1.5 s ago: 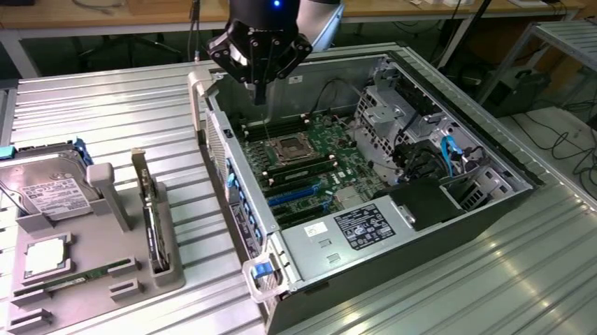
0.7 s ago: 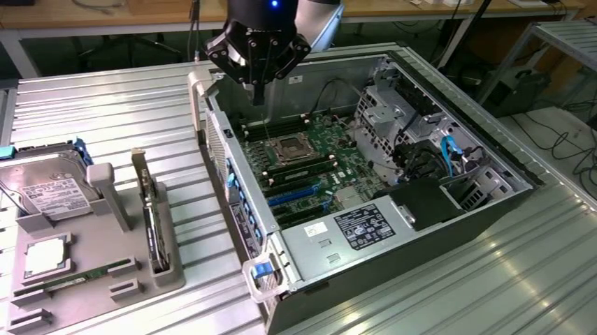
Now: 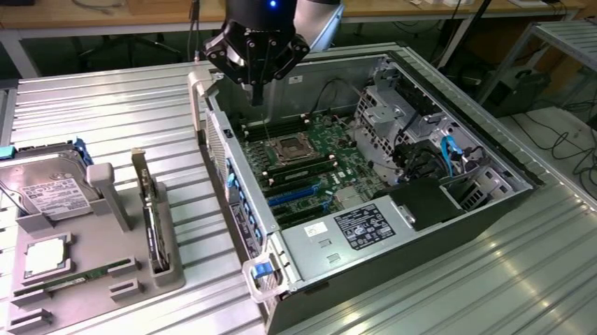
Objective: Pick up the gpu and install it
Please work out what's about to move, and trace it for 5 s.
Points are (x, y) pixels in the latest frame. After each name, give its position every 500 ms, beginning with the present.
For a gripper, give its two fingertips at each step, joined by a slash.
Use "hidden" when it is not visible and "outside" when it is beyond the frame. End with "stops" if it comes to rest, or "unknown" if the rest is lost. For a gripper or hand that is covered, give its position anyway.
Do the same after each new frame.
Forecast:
gripper: (256, 101)/(256, 101) (255, 102)/(255, 102) (254, 102)/(253, 102) (253, 103)/(252, 103) (251, 103)/(250, 103) (250, 105)/(249, 105) (249, 108)/(249, 108) (248, 113)/(247, 113) (241, 116)/(241, 116) (234, 119)/(234, 119) (227, 122)/(226, 122)

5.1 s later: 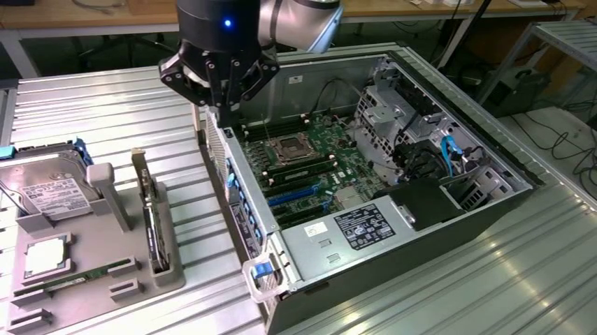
gripper: (225, 123)/(225, 123) (218, 127)/(217, 127) (210, 132)/(209, 132) (202, 137)/(202, 137) (194, 141)/(194, 141) (186, 146)/(185, 147) (178, 151)/(177, 151) (170, 153)/(169, 154) (159, 156)/(159, 156) (149, 157)/(148, 157) (141, 157)/(141, 157)

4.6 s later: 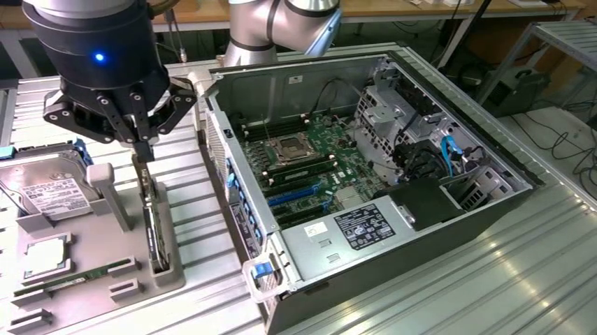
gripper: (147, 157)/(147, 158) (139, 157)/(139, 157) (129, 157)/(128, 157) (112, 161)/(112, 161) (111, 161)/(111, 161) (111, 161)/(111, 161) (111, 161)/(111, 161) (120, 160)/(103, 163) (128, 157)/(93, 164) (137, 154)/(82, 164) (138, 156)/(83, 167)

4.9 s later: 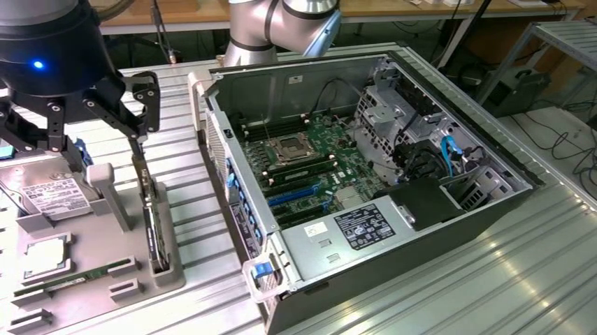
gripper: (138, 156)/(83, 166) (139, 159)/(85, 170) (140, 163)/(87, 173) (141, 165)/(88, 176) (142, 169)/(90, 179) (143, 171)/(92, 182) (144, 174)/(93, 184) (145, 176)/(94, 186) (146, 177)/(95, 188) stops

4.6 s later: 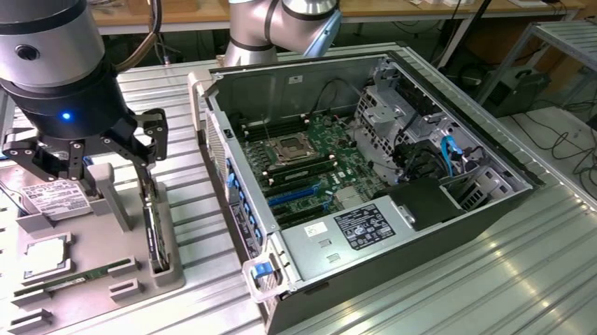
gripper: (147, 180)/(97, 191) (147, 182)/(98, 192) (148, 183)/(99, 194) (148, 185)/(100, 195) (149, 186)/(101, 197) (149, 188)/(102, 198) (150, 189)/(102, 200) (154, 195)/(107, 206) (162, 198)/(116, 209) (164, 200)/(119, 211) (165, 202)/(120, 213)

